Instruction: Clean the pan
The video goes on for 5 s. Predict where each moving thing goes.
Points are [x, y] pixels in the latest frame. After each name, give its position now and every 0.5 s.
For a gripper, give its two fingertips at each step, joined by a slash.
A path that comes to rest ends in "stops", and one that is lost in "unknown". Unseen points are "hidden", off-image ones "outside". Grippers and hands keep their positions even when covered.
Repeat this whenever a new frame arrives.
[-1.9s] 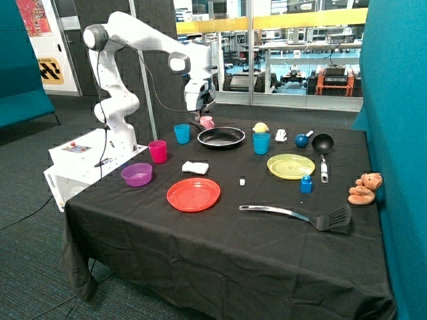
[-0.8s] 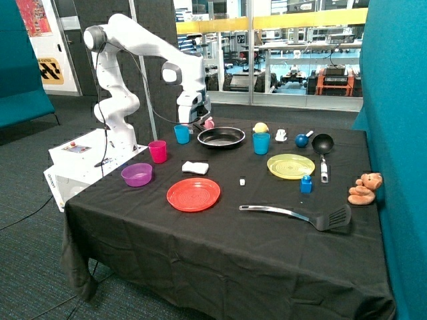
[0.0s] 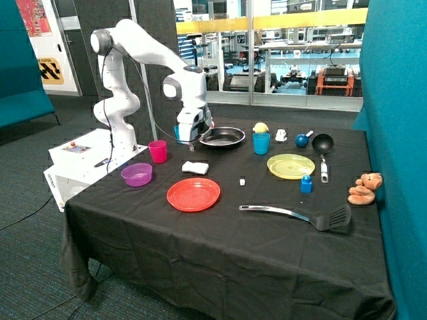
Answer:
white cloth: [195, 167] [195, 167] [195, 167] [195, 167] [195, 167] [195, 167] [195, 167] [193, 167] [193, 162] [196, 154] [200, 145]
white robot gripper: [192, 150]/[204, 140] [194, 157]/[203, 147] [193, 163]/[201, 154] [192, 169]/[200, 159] [193, 172]/[201, 163] [194, 173]/[200, 166] [196, 172]/[199, 167] [196, 170]/[197, 166] [196, 165]/[197, 162] [198, 157]/[200, 153] [202, 147]/[203, 144]

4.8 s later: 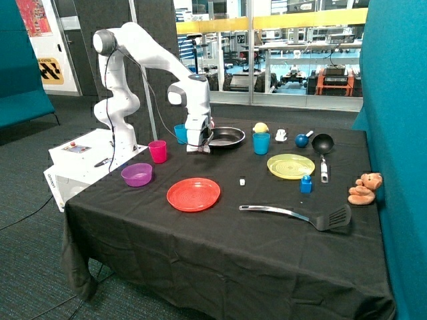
white cloth: [198, 149] [202, 140] [205, 133] [208, 130] [211, 128] [215, 127] [218, 130] [218, 135] stops
white robot gripper: [201, 151]/[202, 147] [205, 142]/[205, 139] [208, 135]/[208, 132] [212, 132]/[212, 129] [216, 130]/[215, 127] [220, 129]/[219, 126] [223, 131]/[222, 129] [224, 137]/[222, 134] [223, 138]/[221, 136] [222, 137]/[220, 135] [225, 139]/[223, 137]

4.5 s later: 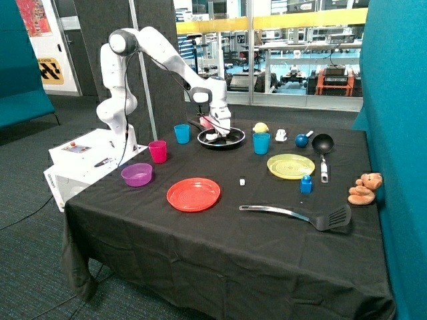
white cloth: [216, 136] [219, 138] [221, 140] [223, 142] [220, 140] [216, 138] [215, 135] [225, 135] [228, 139] [220, 141] [216, 139]
white robot gripper: [222, 137]/[220, 135] [225, 139]/[223, 137] [228, 141]/[226, 139] [230, 143]/[228, 141] [226, 141]/[224, 139] [223, 139]/[221, 137] [222, 137]/[220, 134] [233, 137]/[230, 135] [234, 141]/[232, 139] [226, 143]/[224, 141] [222, 140]/[220, 138]

